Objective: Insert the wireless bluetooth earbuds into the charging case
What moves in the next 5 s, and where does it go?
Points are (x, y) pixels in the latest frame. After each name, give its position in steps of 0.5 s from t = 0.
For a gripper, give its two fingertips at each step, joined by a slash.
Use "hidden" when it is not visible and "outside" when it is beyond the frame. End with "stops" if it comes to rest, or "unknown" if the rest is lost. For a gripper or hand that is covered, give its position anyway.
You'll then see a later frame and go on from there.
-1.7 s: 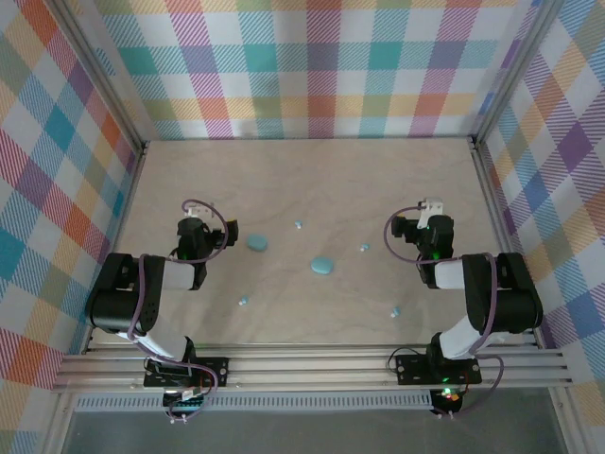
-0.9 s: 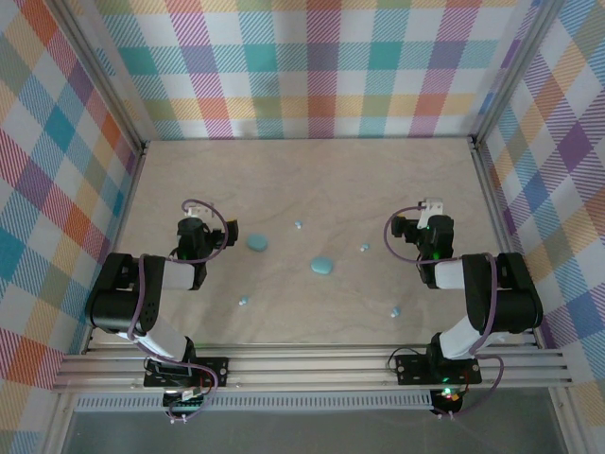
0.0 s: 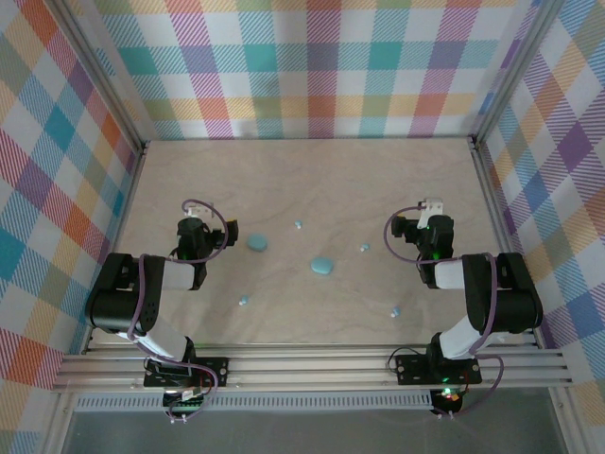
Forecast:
teal charging case: (321, 266) (321, 266) (321, 266) (321, 266) (321, 266) (321, 266) (321, 266) (321, 266) (317, 259) (312, 252) (309, 247)
robot's left gripper: (198, 221)/(229, 221) (198, 223)/(229, 222) (178, 201)/(211, 193) (241, 229)/(268, 232) (248, 248)/(269, 255) (237, 247)/(266, 257) (245, 252)/(271, 263) (251, 252)/(273, 263) (257, 257)/(274, 271) (271, 259)/(283, 279) (286, 245)/(293, 267)
robot's right gripper: (401, 214)/(432, 215) (401, 215)/(433, 216) (386, 194)/(412, 192) (326, 265)/(342, 245) (326, 272)/(338, 256) (328, 272)/(340, 256) (323, 273)/(335, 256) (324, 276)/(333, 262) (322, 277)/(326, 267) (318, 271)/(321, 262) (318, 258)/(322, 248)

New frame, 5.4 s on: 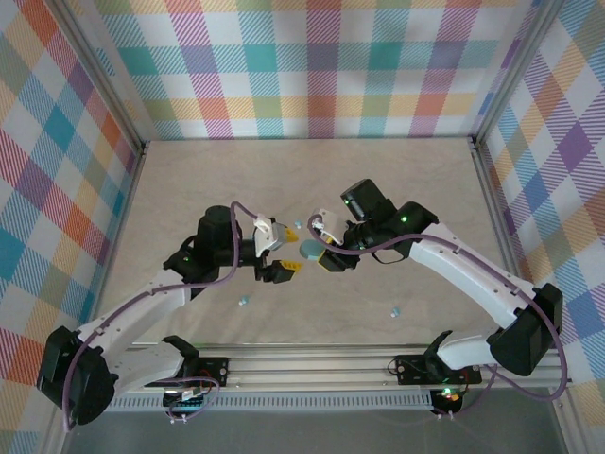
teal charging case: (312, 250) (311, 251) (310, 254) (310, 255) (307, 254) (299, 250) stops
robot's left gripper: (298, 241)/(302, 266) (308, 244)/(308, 265) (308, 250)/(308, 269) (308, 254)/(308, 266) (302, 255)/(304, 265) (294, 249)/(297, 259) stops
robot's right gripper: (320, 261)/(324, 252) (319, 263)/(322, 254) (318, 265)/(321, 256) (318, 269)/(322, 256) (319, 261)/(329, 236) (306, 261)/(315, 235) (301, 253)/(310, 228) (301, 241)/(313, 218) (301, 236)/(315, 217) (302, 236)/(317, 220) (303, 245)/(316, 227)

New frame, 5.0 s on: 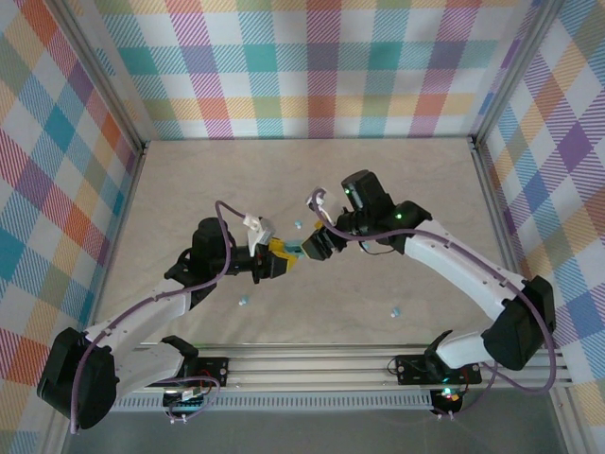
teal charging case: (295, 249) (296, 250) (300, 246) (304, 243) stops
teal earbud with white tip: (395, 312) (395, 312) (395, 312) (395, 312) (395, 312) (395, 312) (395, 312) (395, 312) (393, 312) (386, 301) (374, 274)
robot's left gripper: (292, 251)/(296, 259) (294, 256)/(296, 265) (301, 250)/(303, 259) stops
robot's right gripper: (303, 245)/(316, 227) (300, 235)/(315, 217) (303, 237)/(319, 221) (308, 234)/(325, 219) (329, 222)/(350, 213) (393, 278)/(408, 285) (395, 302)/(406, 307) (393, 307)/(404, 312) (388, 307)/(397, 311) (388, 307)/(393, 310) (388, 289)/(391, 291)

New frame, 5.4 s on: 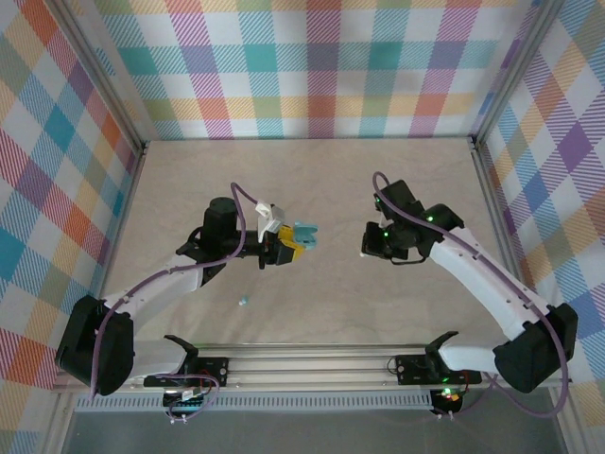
teal earbud with white tip: (364, 253) (320, 246) (319, 241) (316, 243) (311, 245) (309, 246) hidden hidden hidden hidden hidden
robot's right gripper: (366, 248)/(368, 248) (322, 239)/(324, 238) (321, 233)/(322, 233) (316, 232)/(318, 232) (313, 232)/(315, 231) (309, 235)/(312, 233) (305, 238)/(314, 234) (301, 237)/(311, 233) (305, 227)/(314, 225) (322, 237)/(328, 236) (314, 236)/(319, 235)

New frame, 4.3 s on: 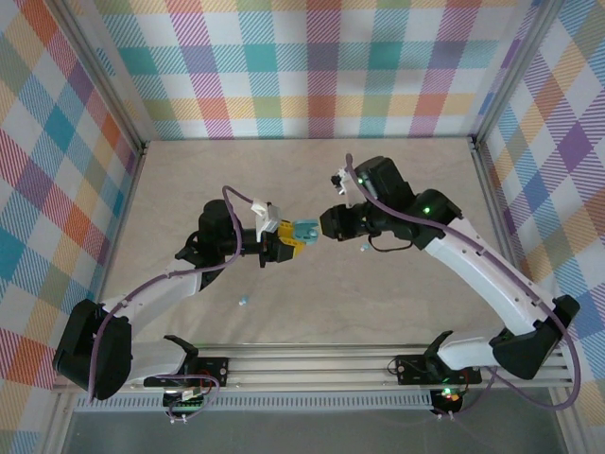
robot's right gripper: (320, 225)/(326, 224) (317, 236)/(322, 235) (314, 234)/(318, 233) (312, 232)/(318, 231) (308, 234)/(318, 232) (311, 233)/(315, 233) (314, 233)/(317, 233) (318, 233)/(319, 232) (316, 235)/(317, 234) (313, 236)/(315, 234) (309, 237)/(310, 235)

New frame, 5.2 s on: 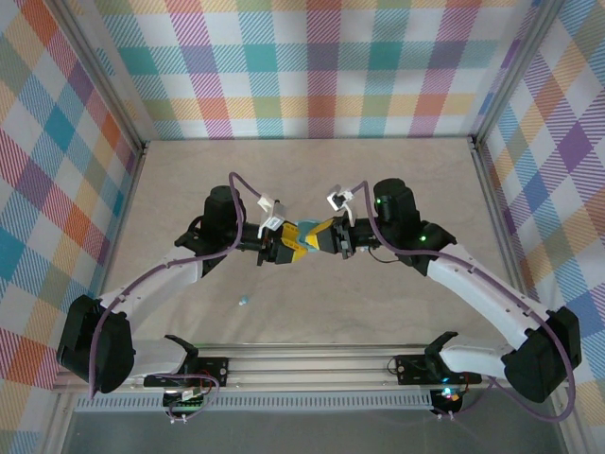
robot's right gripper: (308, 239)/(310, 237) (315, 240)/(316, 238) (317, 241)/(319, 238) (316, 241)/(320, 234) (316, 232)/(322, 227) (337, 217)/(345, 219) (318, 242)/(320, 242) (311, 227)/(313, 228) (307, 222)/(311, 222) (311, 217)/(316, 217) (314, 216)/(323, 218)

